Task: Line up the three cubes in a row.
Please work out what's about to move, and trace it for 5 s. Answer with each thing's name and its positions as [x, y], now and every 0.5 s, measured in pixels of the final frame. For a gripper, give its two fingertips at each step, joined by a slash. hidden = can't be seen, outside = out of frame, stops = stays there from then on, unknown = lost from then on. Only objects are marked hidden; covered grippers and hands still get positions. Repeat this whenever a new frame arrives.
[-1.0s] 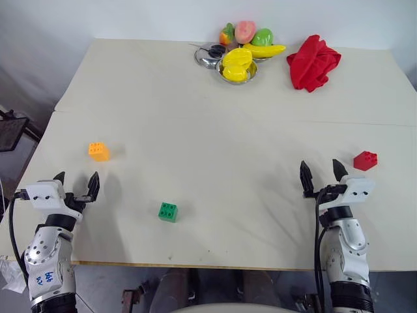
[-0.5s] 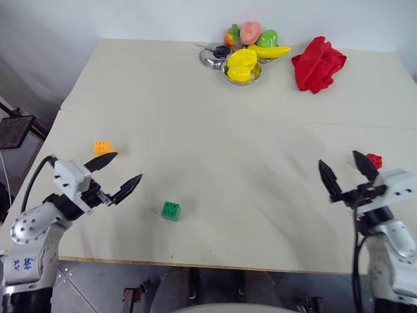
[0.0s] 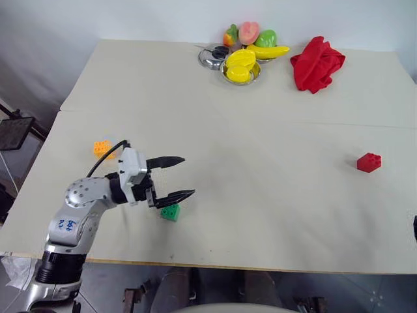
red toy block: [369, 162] [369, 162] [365, 161] [342, 166] [301, 185] [293, 183] [296, 185] [298, 186] [300, 186] [303, 188] [304, 188]
green toy block: [170, 211] [170, 213] [171, 213] [170, 213] [169, 213] [166, 213] [168, 212] [170, 212] [171, 211] [190, 194] [234, 177]
orange toy block: [104, 149] [103, 151] [103, 151] [102, 151] [101, 151] [94, 153] [99, 151] [101, 151] [103, 150] [107, 148] hidden
left gripper: [185, 159]/[195, 190] [186, 158]/[199, 188] [184, 155]/[198, 185] [180, 153]/[194, 183] [177, 151]/[190, 181] [169, 149]/[183, 179] [104, 175]/[128, 194] [135, 185]/[147, 212] [168, 195]/[167, 228] [193, 185]/[192, 205] [237, 167]/[236, 185]
right gripper: outside [359, 164]/[358, 153] [354, 163]/[353, 154] [331, 171]/[329, 161] [291, 194]/[289, 179] [283, 198]/[278, 177] [291, 194]/[286, 158] [301, 216]/[297, 178] [314, 240]/[310, 200] [329, 250]/[330, 210] [339, 248]/[349, 211]

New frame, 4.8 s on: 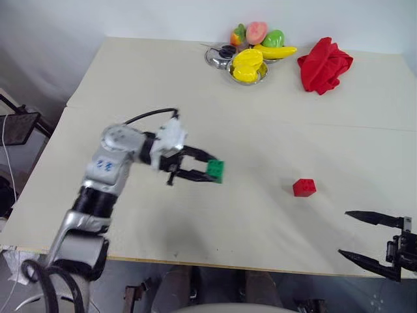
green toy block: [215, 171] [262, 185] [259, 184] [259, 184] [263, 185] [262, 185] [261, 185] [261, 185] [261, 185] [259, 185] [256, 184]
orange toy block: hidden [108, 147] [104, 149] [104, 148] [111, 146] [106, 146] [106, 145] [153, 159] [201, 173] [218, 178] [215, 178]
left gripper: [218, 160]/[216, 181] [265, 176]/[265, 190] [255, 171]/[251, 195] [167, 158]/[171, 190] [53, 194]/[85, 200] [78, 172]/[100, 174] [101, 153]/[115, 151] [149, 161]/[156, 166] [197, 169]/[197, 181] [198, 166]/[196, 186] [161, 168]/[160, 194]
right gripper: [338, 250]/[345, 213] [341, 244]/[356, 208] [341, 235]/[359, 202] [300, 202]/[311, 168] [272, 200]/[280, 163] [274, 204]/[282, 168] [275, 208]/[283, 173] [296, 216]/[311, 182] [316, 223]/[338, 191] [331, 226]/[353, 195] [350, 231]/[369, 199]

